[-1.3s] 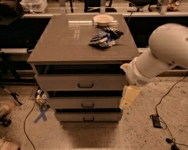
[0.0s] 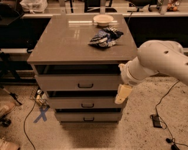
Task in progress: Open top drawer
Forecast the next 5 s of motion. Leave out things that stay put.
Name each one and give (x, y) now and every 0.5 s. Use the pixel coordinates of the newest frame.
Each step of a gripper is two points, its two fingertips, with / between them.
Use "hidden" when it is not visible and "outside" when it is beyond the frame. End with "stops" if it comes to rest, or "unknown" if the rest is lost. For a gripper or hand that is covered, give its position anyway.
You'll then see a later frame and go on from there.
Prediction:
gray top drawer with black handle: (85, 79) (85, 79) (85, 79) (85, 79) (85, 79) (85, 82) stops
robot gripper with yellow fingers: (117, 103)/(119, 66) (115, 102)/(118, 68) (112, 99)/(115, 69) (110, 95)/(113, 72) (108, 89)/(111, 78) (110, 87)/(112, 81) (110, 88)/(111, 82) (110, 88)/(111, 82) (110, 93)/(112, 77) (110, 99)/(114, 72) (110, 101)/(114, 71)

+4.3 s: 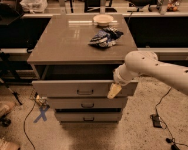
gray top drawer with black handle: (85, 82) (85, 82) (85, 82) (85, 83) (85, 86) (84, 90) (84, 91) (84, 92) (84, 94) (84, 95) (84, 97)
robot gripper with yellow fingers: (109, 98)/(114, 72) (110, 100)/(114, 71) (111, 103)/(113, 73) (111, 101)/(111, 80) (110, 97)/(110, 90) (111, 104)/(110, 95) (111, 106)/(110, 97) (112, 109)/(111, 100) (112, 112)/(111, 103) (113, 115)/(112, 106) (114, 118)/(112, 108)

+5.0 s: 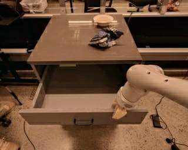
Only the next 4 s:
gray top drawer with black handle: (84, 97) (84, 97) (84, 97) (84, 97) (84, 97) (84, 100) (84, 103) stops
pale yellow sponge: (68, 64) (68, 64) (68, 64) (68, 64) (68, 64) (67, 66) (67, 69) stops
robot gripper with yellow fingers: (114, 118)/(112, 108) (115, 121)/(113, 106) (115, 124)/(113, 105) (115, 126)/(112, 106) (115, 129)/(112, 106) (115, 127)/(112, 114) (115, 129)/(113, 118) stops

